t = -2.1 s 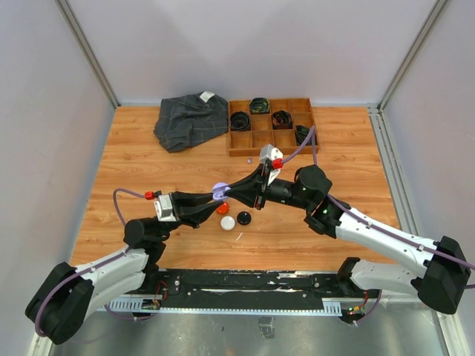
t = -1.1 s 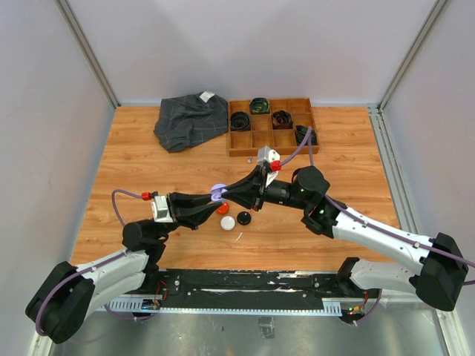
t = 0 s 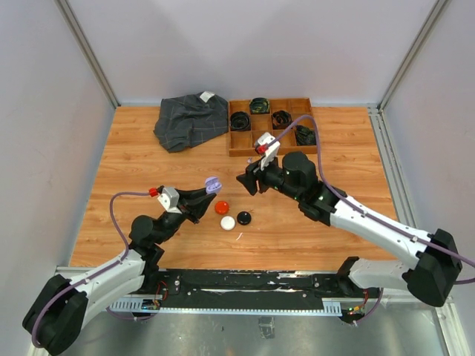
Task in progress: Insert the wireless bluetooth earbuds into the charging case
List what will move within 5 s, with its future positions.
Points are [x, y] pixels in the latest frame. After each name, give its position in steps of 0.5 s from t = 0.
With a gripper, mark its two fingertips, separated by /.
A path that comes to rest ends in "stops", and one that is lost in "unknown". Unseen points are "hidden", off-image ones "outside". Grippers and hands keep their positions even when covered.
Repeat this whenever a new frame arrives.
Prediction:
purple earbud: [249, 160] hidden hidden hidden hidden hidden hidden [265, 201] stops
robot's right gripper: [237, 176]/[248, 166] [251, 162]/[262, 157] [247, 164]/[257, 161] [246, 159]/[253, 157] [250, 166]/[252, 165] [258, 193]/[260, 192] [265, 203]/[271, 199] [271, 200]/[278, 196] [265, 188]/[275, 183] [264, 198]/[274, 195] [262, 201]/[270, 199]

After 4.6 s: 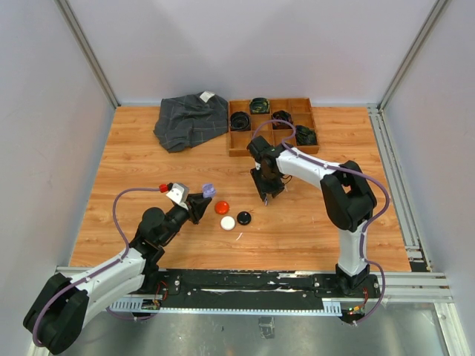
purple charging case: [209, 191] [209, 191] [210, 191] [212, 191] [217, 192] [221, 194] [225, 195] [224, 194] [224, 194] [227, 196] [230, 197]
purple earbud: [211, 192] [211, 192] [212, 192] [215, 193] [219, 195] [224, 196] [227, 197] hidden hidden hidden hidden
robot's left gripper: [207, 194]/[210, 197] [207, 194]/[211, 197] [207, 195]/[211, 197] [209, 195]/[213, 198] [216, 195]/[219, 199] [219, 196]/[222, 201] stops
robot's right gripper: [264, 199]/[273, 197] [262, 201]/[269, 200] [263, 201]/[268, 199] [263, 198]/[267, 197] [255, 181]/[259, 180] [245, 177]/[248, 174] [233, 185]/[237, 182] [224, 190]/[227, 187] [220, 194]/[223, 190] [220, 194]/[222, 191] [218, 200]/[227, 187]

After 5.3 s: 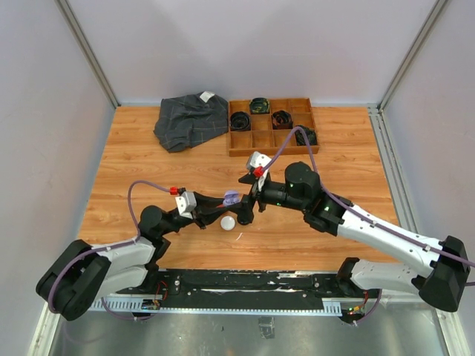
purple charging case: [232, 198] [236, 201] [239, 201] [237, 195] [235, 188] [231, 185] [218, 193] [215, 209] [217, 216] stops
robot's left gripper: [229, 201]/[230, 206] [235, 205]/[236, 210] [238, 206]/[238, 210] [236, 202]/[237, 207] [234, 189]/[236, 193] [231, 185]/[234, 187] [213, 192]/[217, 193] [210, 217]/[213, 216] [214, 220]/[223, 217] [192, 210]/[212, 202] [163, 170]/[187, 164]
robot's right gripper: [226, 208]/[237, 182] [234, 209]/[241, 183] [234, 219]/[236, 194] [232, 216]/[234, 192] [235, 219]/[236, 196] [247, 199]/[261, 178] [268, 193]/[292, 179] [273, 190]/[298, 178] [276, 188]/[302, 177] [283, 190]/[310, 180] [304, 182]/[334, 176]

